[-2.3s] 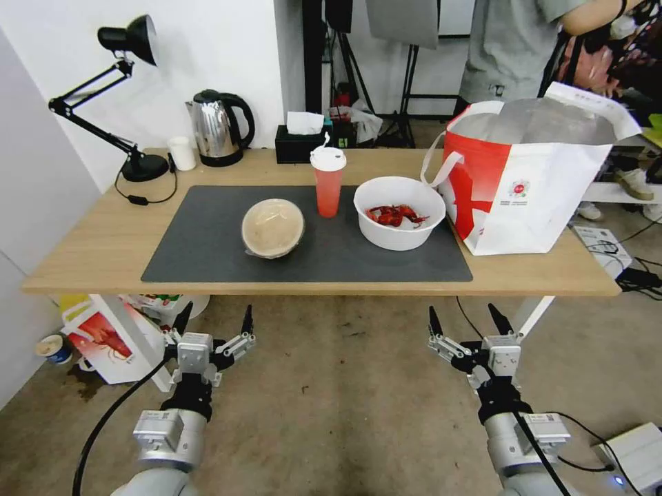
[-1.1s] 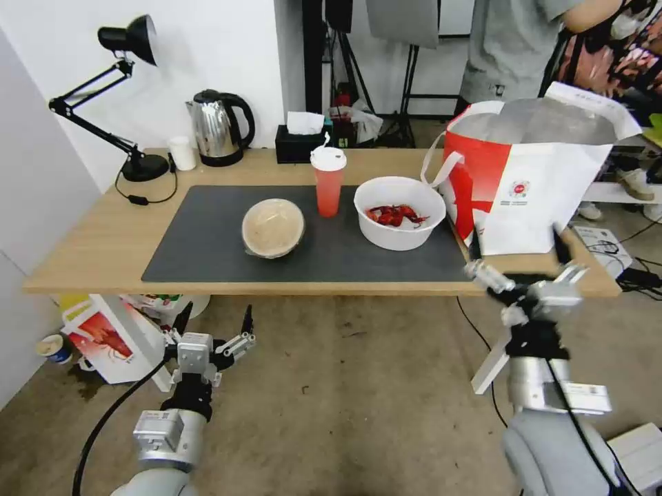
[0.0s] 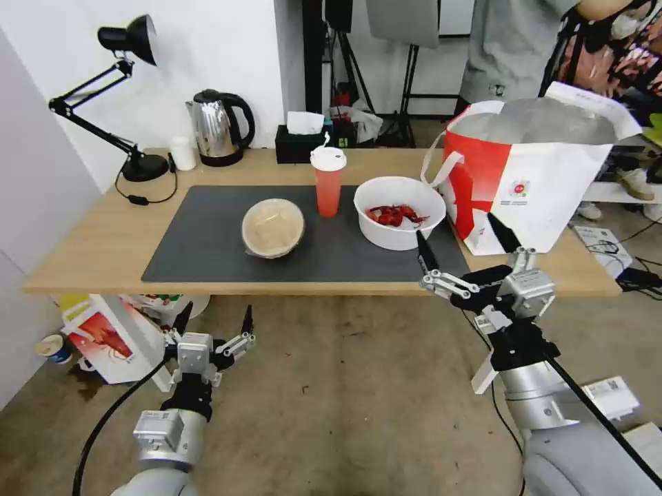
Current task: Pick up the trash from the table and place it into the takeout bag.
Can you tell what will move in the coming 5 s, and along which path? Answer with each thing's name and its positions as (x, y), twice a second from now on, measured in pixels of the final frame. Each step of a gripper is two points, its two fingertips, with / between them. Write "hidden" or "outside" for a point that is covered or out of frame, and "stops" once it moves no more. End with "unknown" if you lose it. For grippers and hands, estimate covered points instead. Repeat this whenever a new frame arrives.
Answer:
robot's right gripper: (486, 215)/(418, 232) (484, 173)/(418, 200) (486, 110)/(428, 148) (490, 105)/(447, 143) (491, 136)/(461, 180) (539, 85)/(497, 146) (455, 163)/(430, 223) (430, 200)/(412, 259) (425, 216)/(408, 271) (421, 191)/(403, 240) (430, 179)/(411, 224)

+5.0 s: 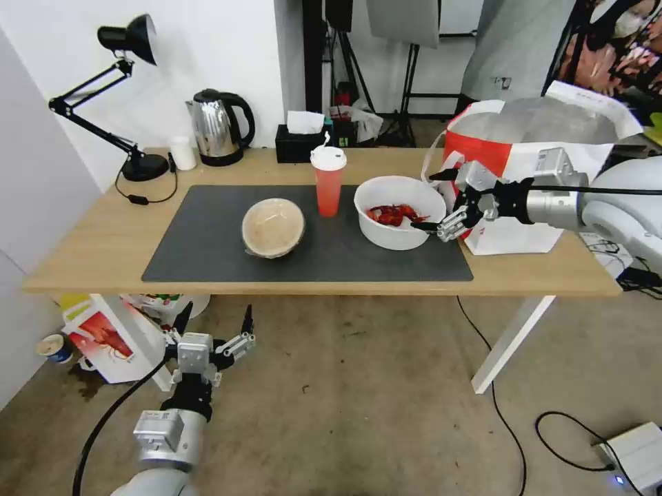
robot's right gripper: (430, 179)/(411, 224) (419, 196)/(403, 238) (407, 203)/(393, 244) (408, 197)/(395, 235) (410, 199)/(397, 234) (400, 208)/(388, 242) (394, 214)/(383, 247) (392, 223)/(383, 247) (390, 229)/(387, 236) (388, 232)/(388, 232) (394, 222)/(394, 222)

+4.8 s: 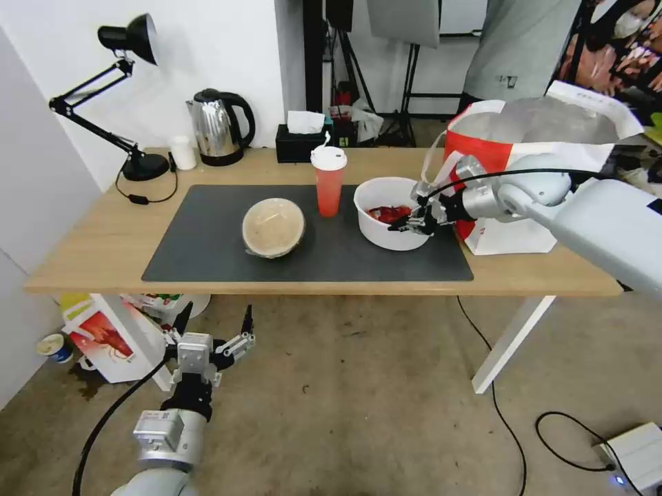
white plastic bowl with red food scraps: (398, 213) (403, 209) (399, 194) (391, 172) (384, 154) (375, 130) (370, 106) (390, 95) (431, 91) (463, 69) (491, 66)
robot's right gripper: (390, 228)/(390, 228) (398, 211)/(397, 211) (396, 191)/(396, 191) (388, 160)/(388, 161) (385, 147)/(385, 147) (382, 111)/(382, 111) (377, 84)/(377, 84) (398, 71)/(398, 71) (443, 74)/(442, 74) (475, 55)/(475, 55) (509, 47)/(509, 47)

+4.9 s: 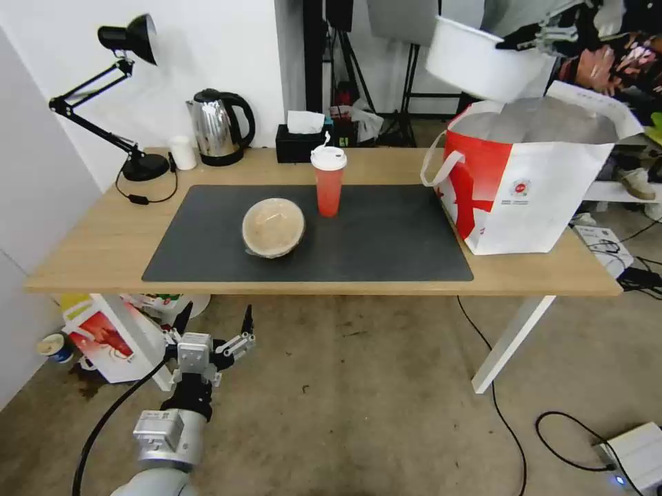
white plastic bowl with red food scraps: (486, 60) (511, 91) (530, 106) (532, 115) (524, 122) (518, 127) (518, 131) (515, 135) stops
robot's right gripper: (501, 43)/(501, 43) (525, 74)/(525, 75) (539, 98)/(539, 98) (542, 108)/(542, 108) (527, 117)/(527, 117) (524, 106)/(515, 124) (536, 82)/(516, 125) (537, 64)/(517, 112) (516, 12)/(483, 56) (477, 53)/(439, 89) (469, 30)/(414, 62)

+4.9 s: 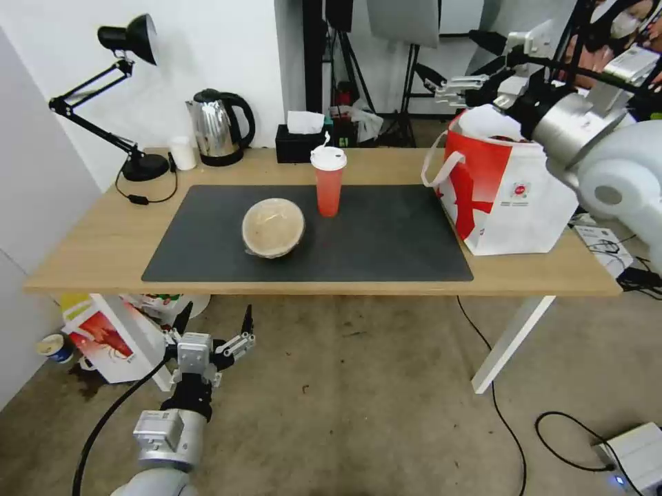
robot's right gripper: (470, 32)/(416, 64) (466, 47)/(409, 71) (469, 103)/(411, 120) (488, 146)/(424, 161) (517, 195)/(450, 204) (512, 246)/(446, 248) (502, 272)/(437, 271) (493, 283)/(428, 283) (482, 291)/(419, 294) (482, 291)/(420, 294) (488, 253)/(425, 261)

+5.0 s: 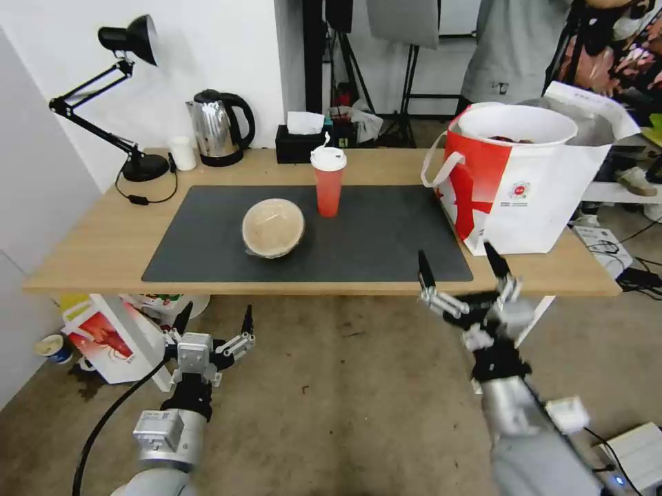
robot's right gripper: (488, 253)/(425, 261) (460, 152)/(402, 182) (432, 112)/(385, 137) (402, 149)/(364, 163) (384, 178)/(350, 193) (368, 196)/(335, 212) (367, 191)/(333, 206) (364, 189)/(331, 202) (363, 183)/(330, 193) (356, 180)/(323, 188) (362, 176)/(329, 183)

